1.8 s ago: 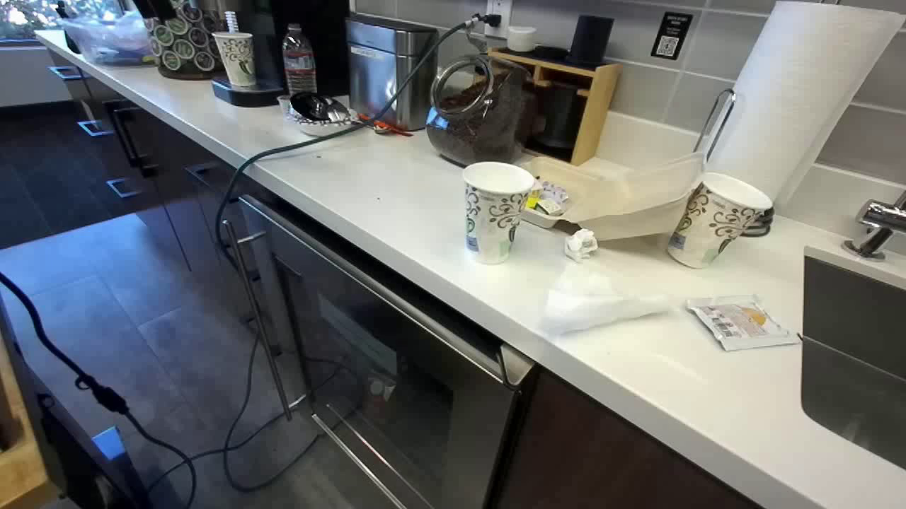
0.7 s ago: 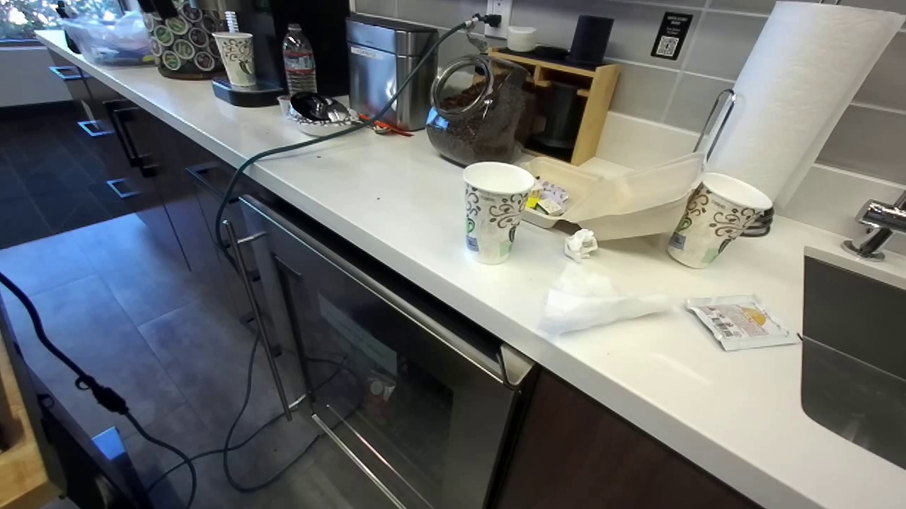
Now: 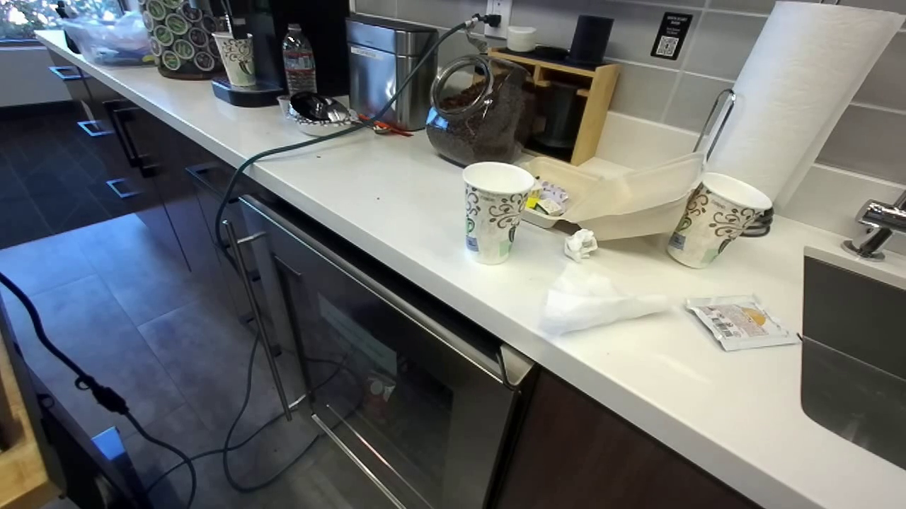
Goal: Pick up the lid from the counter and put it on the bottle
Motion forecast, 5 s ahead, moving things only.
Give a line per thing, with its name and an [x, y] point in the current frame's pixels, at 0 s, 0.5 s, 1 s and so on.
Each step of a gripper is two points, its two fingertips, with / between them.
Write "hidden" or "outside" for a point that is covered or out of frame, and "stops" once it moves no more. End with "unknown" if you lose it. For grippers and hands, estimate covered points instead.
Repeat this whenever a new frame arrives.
round shiny metal lid: [319, 107] [319, 107] [319, 107] [319, 107] [319, 107] [319, 107] [319, 107] [319, 107] [319, 107] [319, 102] [321, 80]
robot gripper: [238, 33]/[260, 24] [249, 36]/[271, 27] [286, 59]/[304, 49] [299, 68]/[317, 67] [307, 83]/[325, 88] [306, 98]/[326, 107] [307, 99]/[325, 109] [309, 102]/[326, 109] [313, 103]/[326, 110] [316, 97]/[325, 103] [316, 72]/[326, 76]

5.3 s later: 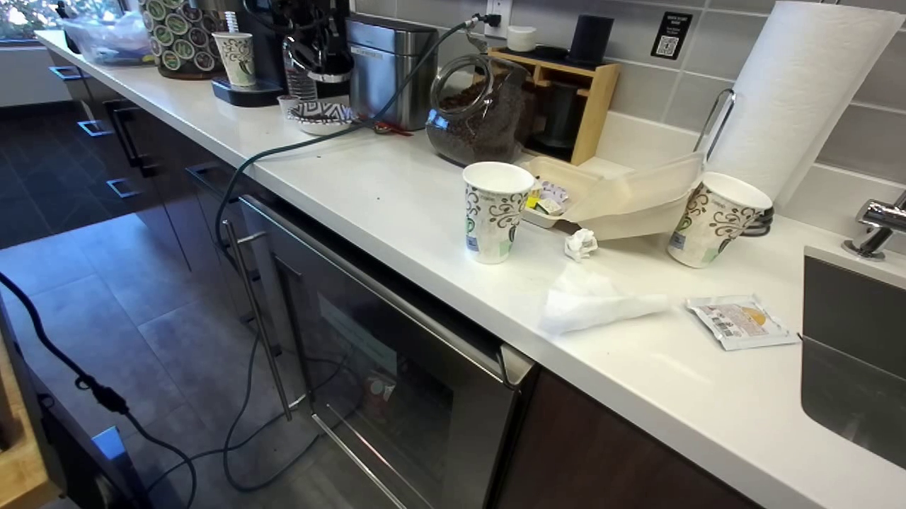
round shiny metal lid: [323, 61] [340, 47] [367, 43] [405, 35] [423, 50] [450, 66] [458, 70] [458, 73] [458, 78] stops
robot gripper: [316, 52]/[326, 57] [335, 44]/[345, 44] [364, 46]/[374, 41] [402, 41]/[412, 33] [423, 58]/[431, 49] [450, 73]/[458, 64] [458, 77]/[465, 67] [456, 81]/[465, 68] [453, 87]/[466, 68] [451, 92]/[467, 68] [427, 76]/[443, 57]

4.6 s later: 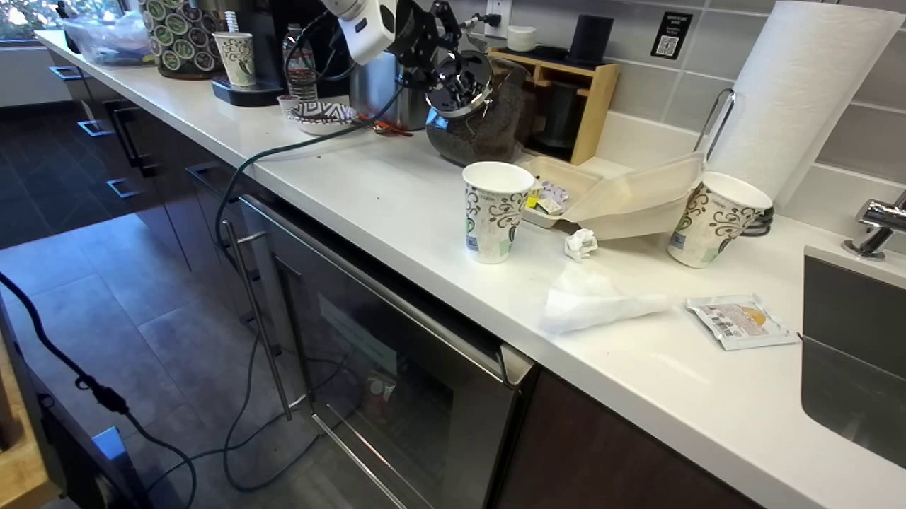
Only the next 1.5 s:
robot gripper: [450, 93]/[467, 68] [422, 72]/[437, 55] [393, 51]/[407, 41] [374, 37]/[386, 33]

